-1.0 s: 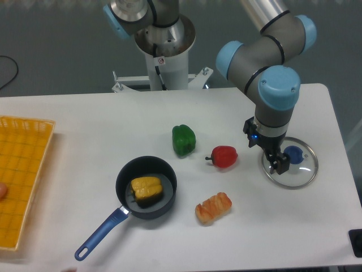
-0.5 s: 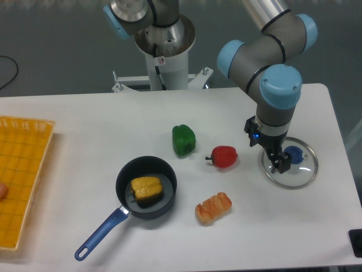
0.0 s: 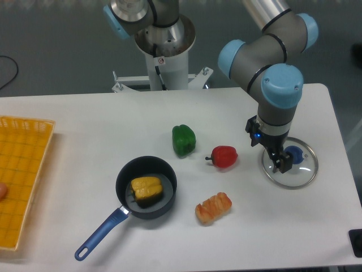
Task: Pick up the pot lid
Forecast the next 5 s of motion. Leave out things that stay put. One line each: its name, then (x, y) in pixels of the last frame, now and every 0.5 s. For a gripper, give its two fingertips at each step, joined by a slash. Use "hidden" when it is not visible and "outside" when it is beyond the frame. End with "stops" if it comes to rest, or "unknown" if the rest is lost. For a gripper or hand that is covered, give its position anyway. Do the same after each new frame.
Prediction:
gripper: (276, 169)/(256, 146) (281, 170)/(261, 147) (301, 158)/(283, 135) (302, 155)/(286, 131) (305, 162)/(289, 138) (304, 165)/(289, 142) (302, 167)/(287, 144) (299, 169)/(284, 146) (296, 168)/(284, 148) stops

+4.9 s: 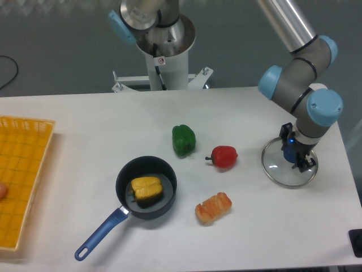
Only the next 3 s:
glass pot lid with blue knob: (290, 162) (291, 162) (291, 162) (291, 156) (282, 147) (276, 140) (272, 137)
gripper: (295, 167)/(285, 149) (294, 166)/(285, 150) (295, 166)/(285, 150) (294, 160)/(285, 144) (286, 150)/(276, 134) (278, 142)/(269, 125) (274, 140)/(265, 123)

